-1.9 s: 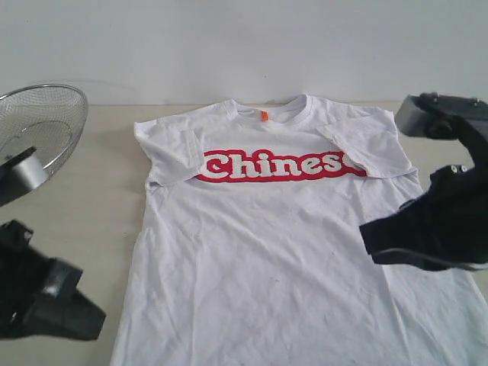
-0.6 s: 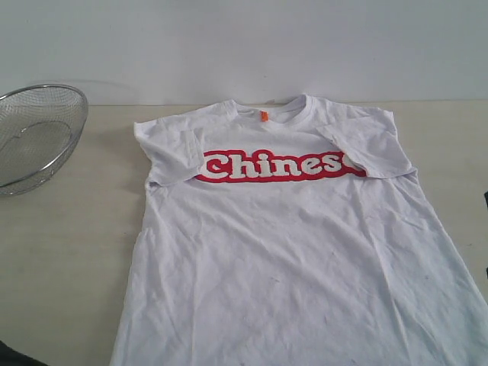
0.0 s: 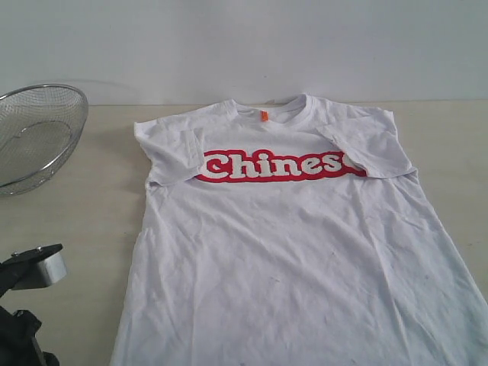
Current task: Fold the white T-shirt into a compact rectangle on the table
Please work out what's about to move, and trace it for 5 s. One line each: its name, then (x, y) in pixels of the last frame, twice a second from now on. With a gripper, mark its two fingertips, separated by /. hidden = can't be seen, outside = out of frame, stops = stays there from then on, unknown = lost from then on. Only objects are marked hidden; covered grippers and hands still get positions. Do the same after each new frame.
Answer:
white T-shirt: (287, 248) (287, 248) (287, 248) (287, 248) (287, 248) (287, 248) (287, 248) (287, 248) (286, 247) (277, 235) (273, 223)
robot's right gripper: outside outside outside outside outside outside outside outside outside (406, 252)/(407, 253) (419, 211)/(420, 212)

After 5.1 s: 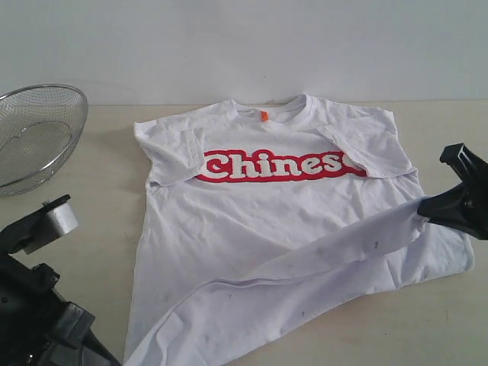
white T-shirt: (273, 221) (273, 221) (273, 221) (273, 221) (273, 221) (273, 221) (273, 221) (273, 221) (273, 220) (273, 211) (265, 203)
robot's left gripper: outside outside (114, 294)/(117, 296) (109, 331)/(112, 335) (119, 321)/outside (118, 356)/outside outside outside outside (125, 314)/(127, 317) (122, 306)/(125, 309)
robot's right gripper: (421, 211)/(422, 212) (422, 211)/(423, 211) (423, 210)/(423, 211) (423, 210)/(423, 211) (423, 210)/(423, 211) (423, 210)/(423, 211) (423, 210)/(423, 211) (422, 210)/(423, 211) (422, 210)/(422, 211) (415, 191)/(416, 192) (421, 148)/(422, 149)

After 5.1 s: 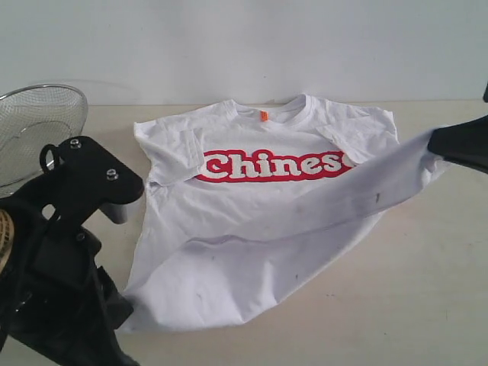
white T-shirt: (263, 202) (268, 216) (273, 223) (274, 223) (274, 224) (274, 226) (274, 226) (274, 226) (274, 225) (273, 221) (273, 209)
robot's left gripper: (121, 314)/(124, 318) (110, 340)/(113, 344) (127, 360)/(131, 364) (135, 319)/outside (126, 314)/outside (145, 344)/outside (164, 345)/outside (167, 363)/outside outside (209, 341)/(213, 343) (197, 286)/(201, 287)
robot's right gripper: (430, 143)/(430, 143) (435, 174)/(436, 174) (450, 193)/(451, 194) (456, 184)/(456, 184) (459, 179)/(460, 179) (457, 180)/(457, 180) (457, 180)/(457, 180) (456, 179)/(457, 179) (453, 175)/(454, 175) (450, 165)/(450, 166) (452, 159)/(453, 160)

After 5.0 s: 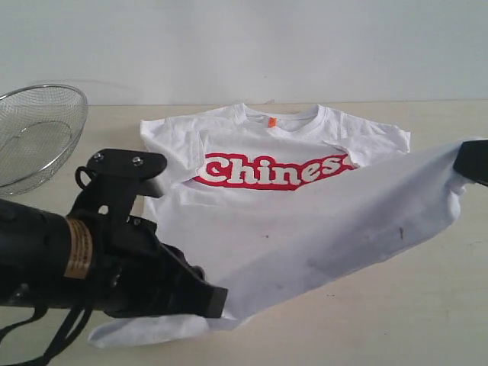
white T-shirt: (273, 209) (264, 193) (278, 204) (280, 206) (281, 212) stops
robot's left gripper: (197, 286)/(201, 287) (176, 179)/(180, 179) (150, 118)/(154, 119) (148, 186)/(152, 187) (149, 242)/(152, 243) (141, 270)/(190, 278) (135, 263)/(179, 262) (140, 276)/(183, 274) (150, 267)/(192, 264) (152, 275)/(190, 272) (168, 273)/(178, 272)
robot's right gripper: (452, 159)/(453, 160) (455, 135)/(456, 136) (438, 136)/(438, 136) (431, 131)/(431, 131) (415, 169)/(416, 169) stops

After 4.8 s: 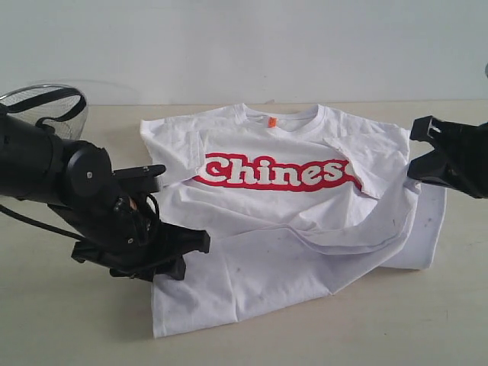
white T-shirt: (281, 212) (281, 212) (281, 212) (281, 211) (280, 210) (279, 209) (274, 204) (274, 206) (278, 234) (275, 234) (271, 213)
robot's left gripper: (157, 278)/(184, 276) (173, 261)/(182, 261) (167, 268)/(182, 268) (171, 264)/(181, 264) (176, 259)/(179, 259) (164, 238)/(168, 239) (142, 247)/(146, 248) (115, 249)/(119, 249) (70, 300)/(74, 300) (66, 276)/(70, 276) (100, 146)/(103, 146)
robot's right gripper: (412, 171)/(413, 171) (413, 170)/(413, 171) (413, 170)/(413, 170) (413, 170)/(413, 170) (412, 170)/(412, 170) (400, 160)/(400, 160) (402, 136)/(403, 137) (423, 169)/(424, 169) (462, 233)/(463, 233) (457, 214)/(457, 214) (425, 167)/(425, 167)

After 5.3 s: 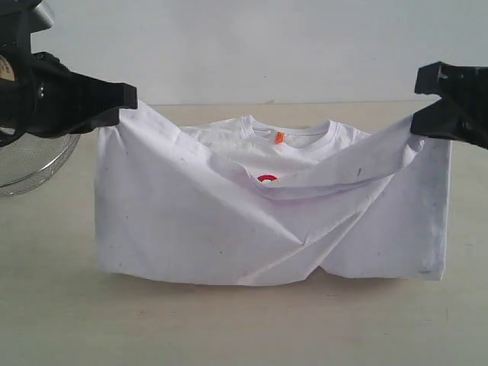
white T-shirt: (268, 202) (271, 194) (273, 187) (275, 188) (277, 190) stops
robot's left gripper: (109, 119)/(113, 119) (130, 91)/(134, 91) (133, 88)/(136, 88) (139, 99)/(142, 99) (130, 103)/(137, 103) (120, 111)/(141, 112) (128, 124)/(131, 125) (141, 129)/(144, 129) stops
robot's right gripper: (414, 127)/(415, 127) (405, 116)/(405, 116) (394, 112)/(395, 112) (399, 118)/(400, 118) (385, 108)/(398, 110) (372, 120)/(402, 126) (377, 147)/(378, 147) (377, 173)/(377, 173) (365, 107)/(365, 107) (360, 129)/(360, 129) (358, 163)/(358, 163)

